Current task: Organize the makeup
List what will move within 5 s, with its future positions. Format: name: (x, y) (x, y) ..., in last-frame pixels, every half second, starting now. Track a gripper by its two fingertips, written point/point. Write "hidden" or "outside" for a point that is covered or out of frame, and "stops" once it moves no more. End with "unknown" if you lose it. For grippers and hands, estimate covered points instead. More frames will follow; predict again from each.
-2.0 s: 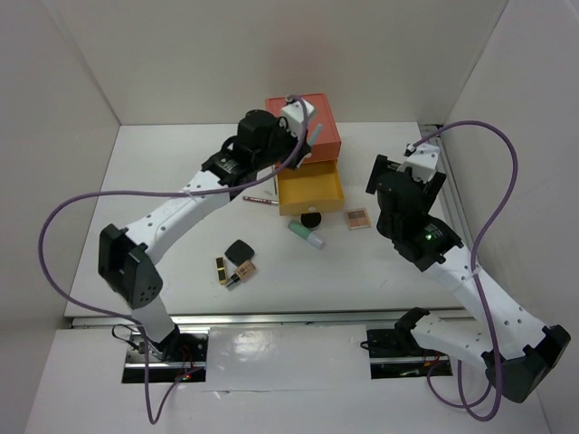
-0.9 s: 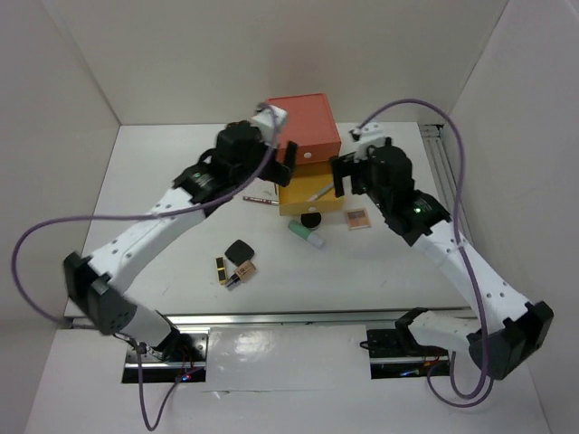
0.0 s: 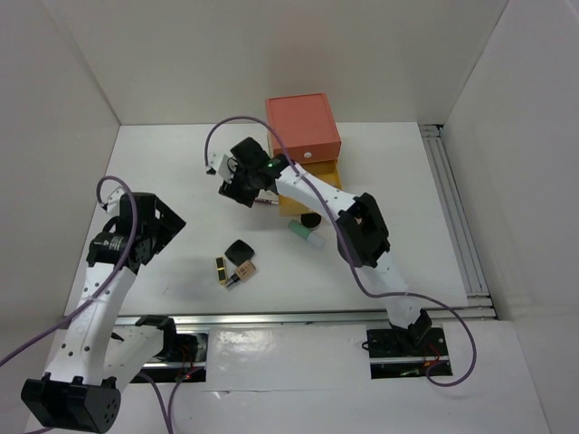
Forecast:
thin brown makeup pencil: (261, 200) (261, 200) (261, 201) (252, 203) (282, 184) (310, 178) (313, 187) (315, 192) stops
black and gold lipstick: (221, 270) (221, 270) (221, 270) (221, 270) (221, 270) (221, 270) (221, 270) (221, 270) (218, 270) (213, 270) (305, 165)
robot's left gripper: (156, 246)/(179, 223) (159, 248)/(183, 226) (160, 249)/(184, 227) (160, 249)/(184, 227) (166, 250)/(190, 229) (175, 255)/(199, 236) (198, 264)/(223, 251) (207, 269)/(231, 260) (211, 279)/(224, 274) (206, 256)/(214, 252) (279, 174)/(287, 178)
robot's right gripper: (238, 203)/(244, 187) (248, 212)/(253, 197) (257, 204)/(258, 200) (246, 218)/(247, 215) (274, 161)/(276, 158) (306, 183)/(310, 168) (297, 180)/(313, 153) (330, 163)/(361, 151) (348, 159)/(381, 153) (357, 161)/(390, 158) (403, 162)/(435, 175)

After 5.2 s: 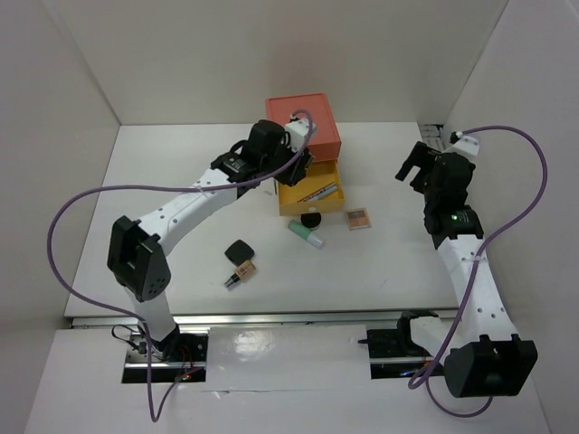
yellow drawer: (309, 188) (309, 188) (309, 188) (309, 188) (309, 188) (309, 186) (307, 170) (306, 162) stops
black and gold lipstick: (305, 165) (307, 175) (307, 189) (307, 189) (307, 189) (307, 189) hidden hidden hidden hidden hidden
robot's left gripper: (298, 169)/(304, 174) (298, 169)/(310, 178) (288, 161)/(312, 178) (258, 129)/(288, 130) (261, 136)/(282, 131) (269, 134)/(283, 130) stops
robot's right gripper: (407, 163)/(438, 176) (406, 164)/(436, 176) (392, 168)/(423, 174) (337, 194)/(365, 187) (313, 222)/(330, 215) (307, 211)/(312, 210) (302, 175)/(308, 175) (299, 175)/(318, 176) (300, 184)/(318, 182) (300, 177)/(310, 176) (303, 176)/(308, 175)

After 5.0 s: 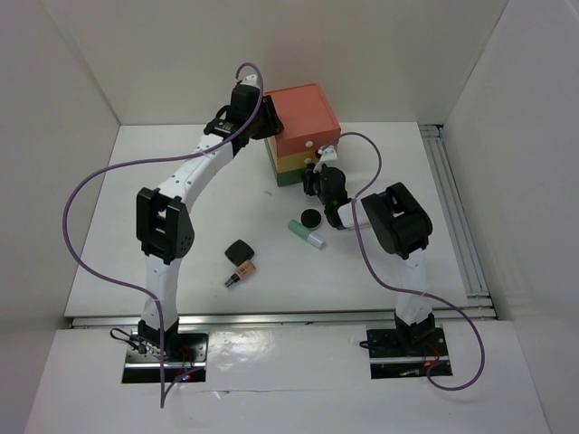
green drawer: (306, 175) (309, 184) (312, 190) stops
green tube with white cap: (307, 234) (307, 234) (305, 235) (303, 238) hidden (289, 234) (295, 190) (304, 187) (308, 195) (311, 196) (313, 197)
beige foundation bottle: (241, 273) (241, 273) (241, 273) (241, 273) (241, 273) (241, 273) (241, 273) (241, 273) (254, 263) (276, 246) (298, 230)
robot's left gripper: (271, 130)/(283, 127) (271, 130)/(283, 127) (269, 132)/(284, 128) (253, 144)/(280, 139) (213, 226)/(242, 220) (202, 255)/(231, 246) (209, 258)/(237, 252) (225, 273)/(253, 272) (227, 275)/(251, 277) (245, 274)/(259, 277) (294, 216)/(309, 222)
robot's right gripper: (303, 175)/(308, 175) (313, 198)/(318, 197) (316, 210)/(321, 209) (300, 211)/(321, 200) (281, 255)/(295, 236) (283, 252)/(289, 244) (285, 201)/(292, 193) (306, 198)/(309, 189) (303, 198)/(314, 174) (307, 205)/(323, 180) (354, 184)/(386, 185)

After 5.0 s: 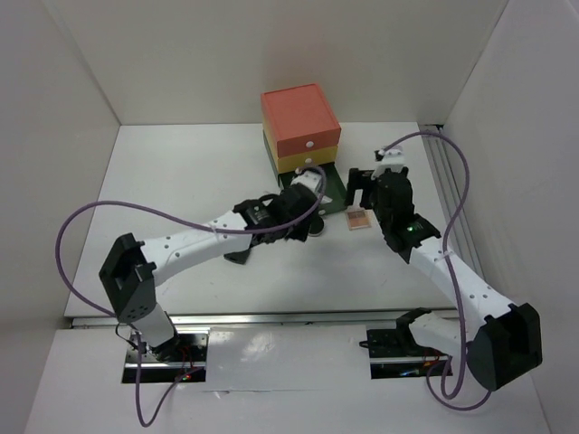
beige foundation bottle: (298, 230) hidden hidden (318, 179) (323, 183) (326, 192) hidden hidden (327, 193) stops
round jar with black lid: (313, 225) (313, 225) (314, 227) (314, 227) hidden hidden hidden (308, 184) (313, 179) (316, 179) (319, 178)
black square compact: (237, 251) (237, 251) (237, 251) (237, 251) (237, 251) (237, 251) (237, 251) (237, 251) (237, 251) (247, 240) (291, 191)
robot's left gripper: (290, 223)/(305, 228) (301, 187)/(314, 193) (309, 184)/(326, 193) (283, 192)/(308, 202) (217, 254)/(248, 255) (212, 259)/(242, 257) (219, 256)/(249, 255) (221, 253)/(250, 252) (219, 254)/(247, 253) (231, 244)/(255, 246) (278, 182)/(301, 188)
robot's right gripper: (349, 184)/(381, 184) (378, 191)/(407, 201) (368, 199)/(397, 204) (321, 229)/(347, 220) (304, 240)/(329, 230) (299, 233)/(317, 226) (297, 183)/(317, 178) (301, 188)/(327, 183) (317, 165)/(347, 159) (337, 177)/(368, 176) (383, 187)/(413, 197)

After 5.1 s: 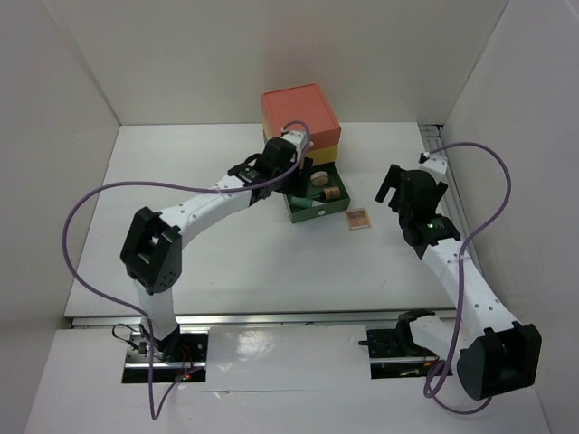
green drawer: (315, 194) (315, 194) (315, 194) (315, 194) (315, 194) (315, 194) (315, 194) (315, 194) (315, 194) (313, 190) (310, 180)
black square compact: (298, 184) (309, 187) hidden (301, 191) (301, 191) (301, 191) (301, 191) hidden (301, 191) (301, 191) hidden
pink eyeshadow palette: (357, 219) (357, 219) (357, 219) (357, 219) hidden hidden (301, 191) (301, 200) (300, 200) (298, 193) (295, 184)
robot's left gripper: (284, 181)/(307, 187) (295, 184)/(321, 192) (285, 190)/(313, 199) (237, 227)/(268, 232) (228, 227)/(259, 229) (228, 203)/(259, 202) (231, 162)/(262, 158) (262, 135)/(287, 131) (267, 131)/(284, 126) (271, 130)/(286, 126) (272, 130)/(287, 126)
robot's right gripper: (387, 188)/(417, 199) (391, 193)/(422, 205) (362, 223)/(391, 225) (345, 230)/(371, 225) (348, 225)/(368, 221) (334, 196)/(355, 192) (292, 199)/(315, 193) (302, 186)/(329, 180) (321, 229)/(343, 223) (315, 215)/(317, 214) (303, 187)/(306, 186)

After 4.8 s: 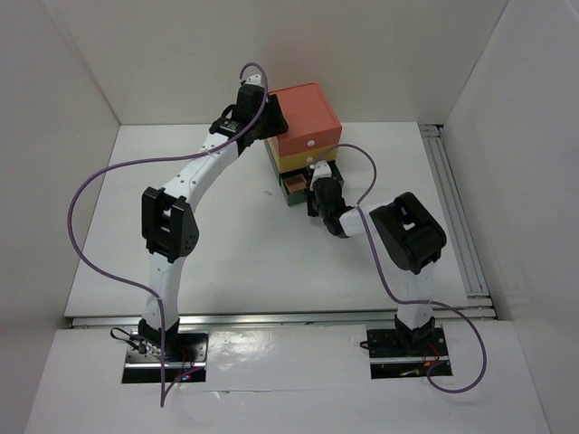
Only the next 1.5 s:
green drawer: (311, 184) (308, 175) stops
robot's left gripper: (272, 130)/(287, 126) (272, 130)/(286, 126) (261, 128)/(287, 122) (202, 148)/(233, 140)
robot's right gripper: (309, 200)/(310, 200) (300, 177)/(309, 177) (303, 170)/(325, 170) (361, 168)/(390, 178)

